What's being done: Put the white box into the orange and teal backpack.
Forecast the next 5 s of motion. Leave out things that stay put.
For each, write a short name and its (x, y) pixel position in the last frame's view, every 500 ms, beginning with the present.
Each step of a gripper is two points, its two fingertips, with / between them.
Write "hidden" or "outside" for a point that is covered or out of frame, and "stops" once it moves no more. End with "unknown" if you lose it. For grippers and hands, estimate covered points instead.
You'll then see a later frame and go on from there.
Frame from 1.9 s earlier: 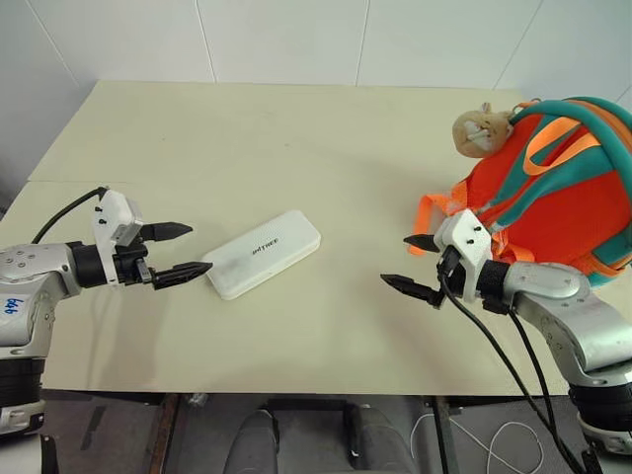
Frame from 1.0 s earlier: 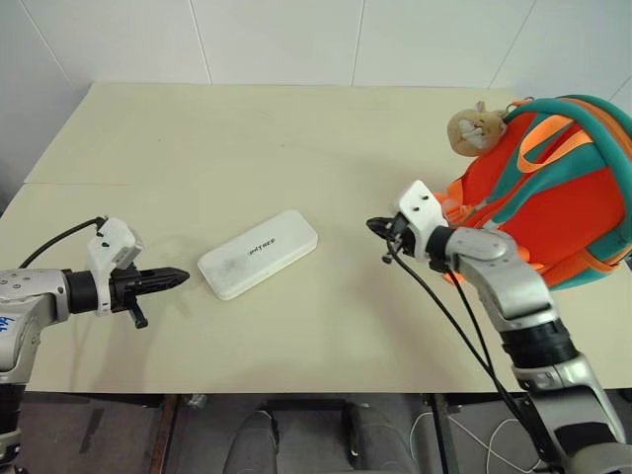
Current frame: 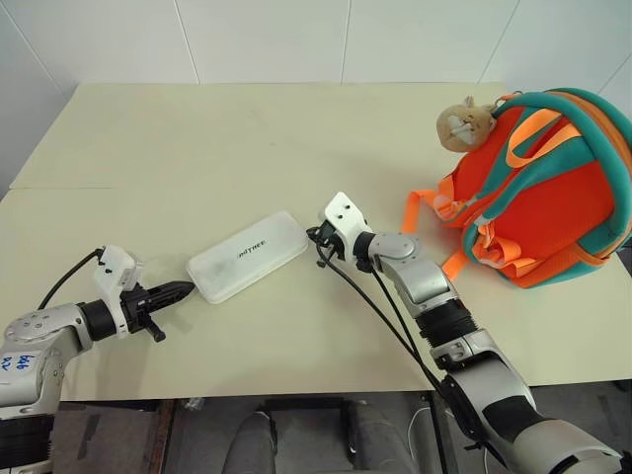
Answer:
white plastic box: (248, 257) (253, 264) (277, 286) (312, 299) (324, 299) (328, 298) (327, 298) (326, 297) (328, 297) stops
orange and teal backpack: (540, 188) (540, 188) (547, 191) stops
tan plush hamster keychain: (466, 126) (466, 126) (473, 129) (476, 130) (476, 130) (481, 131) (477, 131) stops
left gripper: (195, 286)/(194, 284) (195, 287)/(194, 284) (215, 301)/(214, 298) (248, 308)/(247, 304) (258, 307)/(257, 303) (248, 278)/(247, 275) (284, 289)/(283, 286) (303, 289)/(302, 286) (288, 284)/(287, 281) (276, 294)/(275, 291) (268, 297)/(267, 294)
right gripper: (306, 233)/(308, 230) (314, 249)/(316, 246) (341, 277)/(342, 274) (343, 311)/(345, 308) (358, 317)/(360, 314) (378, 319)/(380, 316) (407, 310)/(408, 307) (413, 297)/(414, 294) (405, 290)/(406, 287) (396, 290)/(398, 287) (392, 296)/(394, 293)

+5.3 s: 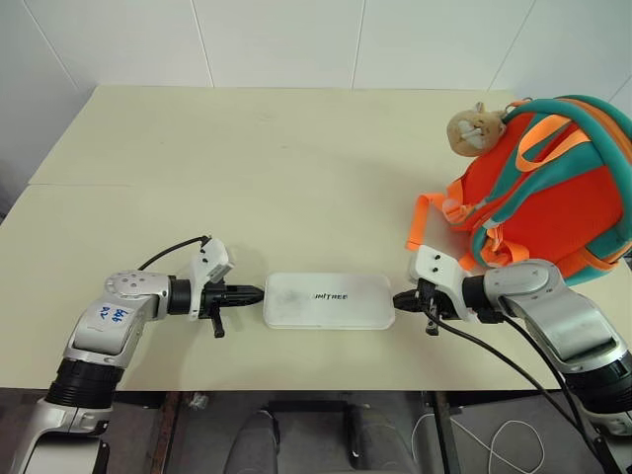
white plastic box: (329, 301) (331, 301) (331, 301) (332, 301) (335, 301) (337, 300) (339, 299) (334, 277) (331, 249) (331, 240) (335, 235)
left gripper: (266, 296)/(265, 293) (264, 288)/(255, 275) (262, 277)/(245, 266) (267, 283)/(251, 285) (282, 291)/(269, 297) (294, 293)/(282, 297) (306, 294)/(294, 297) (300, 276)/(289, 281) (295, 253)/(285, 260) (296, 245)/(285, 253) (299, 240)/(288, 248)
right gripper: (391, 302)/(393, 299) (402, 298)/(407, 280) (405, 301)/(417, 262) (404, 299)/(419, 260) (402, 298)/(417, 259) (402, 293)/(418, 256) (403, 289)/(419, 252) (441, 259)/(471, 229) (484, 233)/(527, 208) (495, 226)/(542, 206) (495, 212)/(545, 199)

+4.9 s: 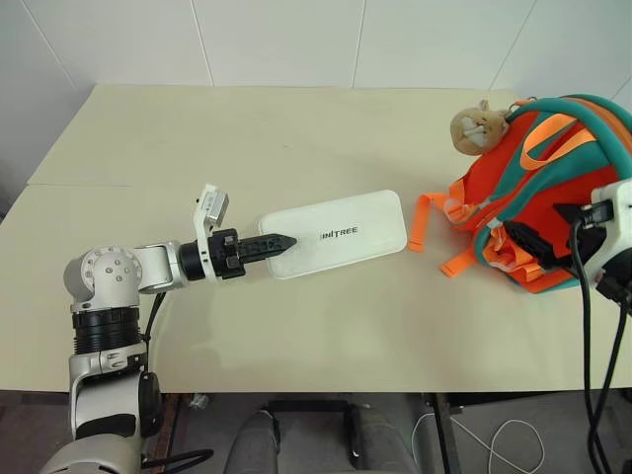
white plastic box: (333, 235) (324, 226) (285, 202) (235, 171) (231, 169) (228, 174) (226, 188) (223, 204) (237, 208) (263, 200) (277, 204)
orange and teal backpack: (552, 193) (553, 186) (513, 178) (445, 172) (416, 197) (408, 210) (415, 214) stops
tan plush hamster keychain: (478, 129) (489, 116) (439, 115) (344, 129) (300, 164) (294, 197) (311, 225) (327, 249) (327, 249) (320, 245) (319, 245)
left gripper: (297, 241)/(286, 249) (291, 233)/(280, 242) (258, 212)/(248, 221) (213, 183)/(205, 194) (208, 180)/(200, 191) (200, 186)/(190, 192) (189, 200)/(176, 200) (177, 218)/(163, 211) (192, 221)/(178, 204) (219, 213)/(207, 185) (234, 217)/(222, 188)
right gripper: (503, 223)/(552, 205) (482, 171)/(510, 173) (433, 154)/(442, 158) (357, 158)/(360, 154) (351, 203)/(353, 195) (359, 235)/(361, 226) (374, 252)/(376, 245) (384, 265)/(386, 259) (380, 262)/(382, 256) (376, 261)/(378, 255) (375, 260)/(377, 254)

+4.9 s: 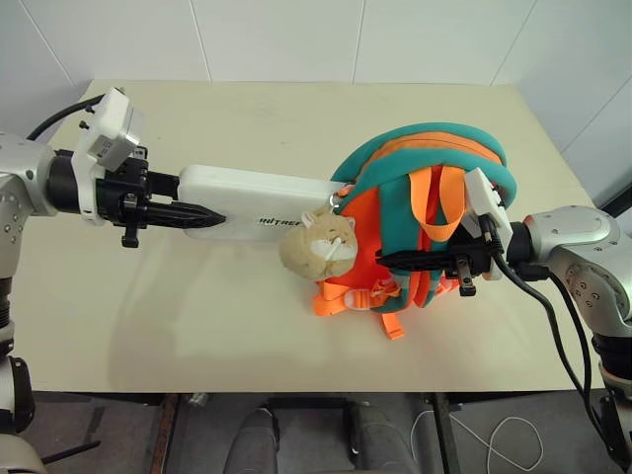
white plastic box: (271, 204) (304, 202) (343, 204) (380, 213) hidden hidden hidden hidden hidden hidden hidden
tan plush hamster keychain: (319, 245) (318, 243) (310, 237) (337, 239) (341, 236) (341, 234) (314, 223) (323, 221) (346, 226) stops
left gripper: (227, 218)/(215, 189) (261, 214)/(251, 187) (311, 216)/(302, 193) (370, 224)/(362, 201) (355, 231)/(345, 199) (331, 243)/(318, 199) (329, 220)/(325, 207) (340, 215)/(339, 210) (323, 245)/(316, 217) (323, 258)/(314, 221) (327, 249)/(318, 220)

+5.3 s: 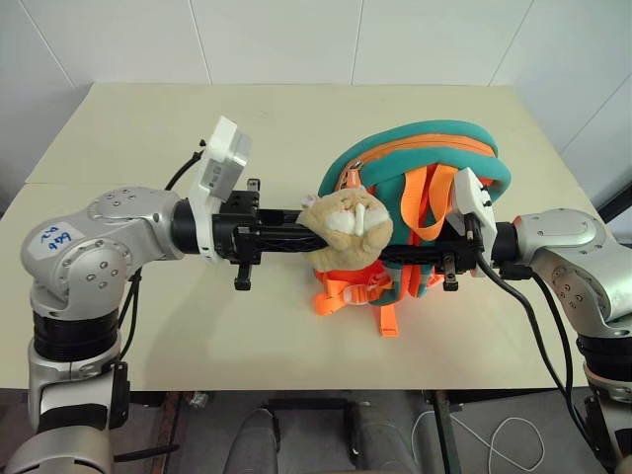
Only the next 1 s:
tan plush hamster keychain: (348, 229) (306, 210) (295, 229)
left gripper: (330, 243)/(320, 219) (294, 221)/(288, 204) (286, 236)/(282, 225)
right gripper: (369, 255)/(371, 249) (363, 258)/(365, 252) (356, 262)/(358, 257)

